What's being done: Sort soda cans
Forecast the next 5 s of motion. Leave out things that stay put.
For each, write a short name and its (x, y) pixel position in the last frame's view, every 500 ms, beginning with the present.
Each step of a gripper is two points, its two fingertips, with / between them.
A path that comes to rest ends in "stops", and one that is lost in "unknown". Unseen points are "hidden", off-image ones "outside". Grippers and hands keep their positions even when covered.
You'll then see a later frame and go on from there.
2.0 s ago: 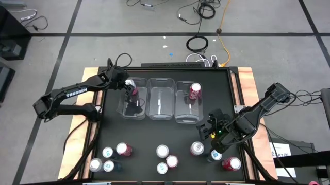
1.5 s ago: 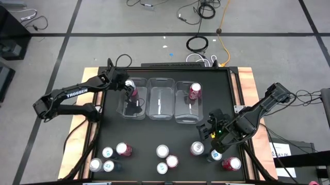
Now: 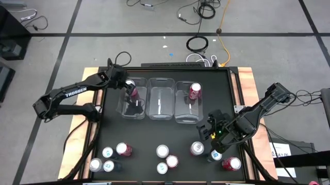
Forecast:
robot's left gripper: (127, 81)/(136, 87) (126, 78)/(134, 84) (128, 88)/(133, 95) (136, 113)/(137, 125) (139, 125)/(140, 138) (140, 127)/(140, 141) (140, 127)/(140, 141) (140, 127)/(140, 141) (140, 127)/(140, 141) (140, 127)/(140, 141) (142, 128)/(142, 142)
robot's right gripper: (197, 127)/(208, 121) (198, 127)/(207, 120) (202, 137)/(212, 130) (204, 143)/(212, 136) (213, 151)/(220, 142) (211, 153)/(218, 144) (210, 153)/(217, 144) (209, 153)/(214, 143) (210, 148)/(218, 138) (208, 151)/(216, 139) (211, 157)/(219, 145)

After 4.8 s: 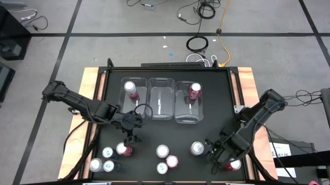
slim blue and silver can: (214, 156) hidden hidden hidden (212, 145) (203, 123) (178, 103) (163, 92) (164, 88) stops
robot's left gripper: (141, 128)/(141, 141) (142, 129)/(142, 142) (142, 129)/(142, 142) (143, 127)/(143, 141) (146, 110)/(149, 124) (141, 100)/(144, 113) (135, 91)/(140, 103) (131, 89)/(137, 101) (131, 87)/(137, 99) (132, 91)/(137, 103) (132, 91)/(137, 103)
robot's right gripper: (210, 153)/(218, 141) (211, 160)/(218, 147) (214, 160)/(219, 152) (215, 159)/(219, 151) (219, 148)/(224, 142) (206, 127)/(212, 122) (179, 105)/(184, 100) (165, 92)/(171, 87) (166, 90)/(172, 86) stops

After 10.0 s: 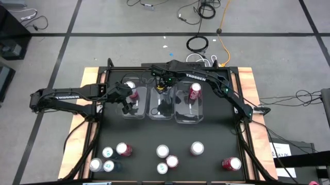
robot's left gripper: (130, 92)/(135, 104) (130, 92)/(135, 104) (130, 92)/(135, 104) (131, 92)/(135, 104) (131, 93)/(136, 104) (130, 94)/(137, 103) (131, 99)/(138, 107) stops
robot's right gripper: (165, 89)/(172, 84) (165, 89)/(172, 84) (164, 90)/(173, 84) (164, 88)/(173, 82) (166, 91)/(175, 83) (168, 115)/(177, 105) (174, 144)/(183, 134) (188, 162)/(199, 154) (218, 151)/(230, 147) (229, 155)/(241, 148) (229, 157)/(240, 149)

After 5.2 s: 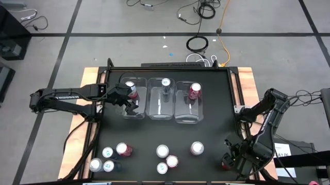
red soda can: (232, 164) (232, 164) (232, 164) (232, 164) (232, 164) (231, 161) (223, 139) (207, 116) (191, 100) (181, 99) (181, 99)
robot's right gripper: (229, 157)/(241, 149) (226, 162)/(238, 152) (227, 164)/(239, 155) (228, 169)/(239, 160) (230, 169)/(238, 161) (230, 168)/(238, 161) (223, 144)/(233, 140) (208, 118)/(217, 115) (190, 104)/(198, 98) (181, 101)/(187, 93) (182, 101)/(186, 91)

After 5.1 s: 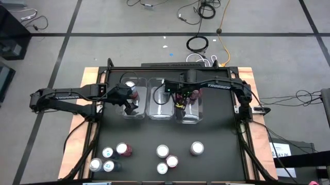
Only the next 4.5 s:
red soda can: (181, 99) (186, 101) (183, 99) (183, 94) (184, 92) stops
robot's right gripper: (182, 100)/(186, 91) (189, 105)/(192, 95) (186, 103)/(186, 93) (186, 98)/(187, 89) (185, 96)/(185, 86) (186, 96)/(185, 86) (186, 94)/(185, 83) (187, 92)/(186, 79) (188, 83)/(196, 71) (191, 91)/(201, 81)

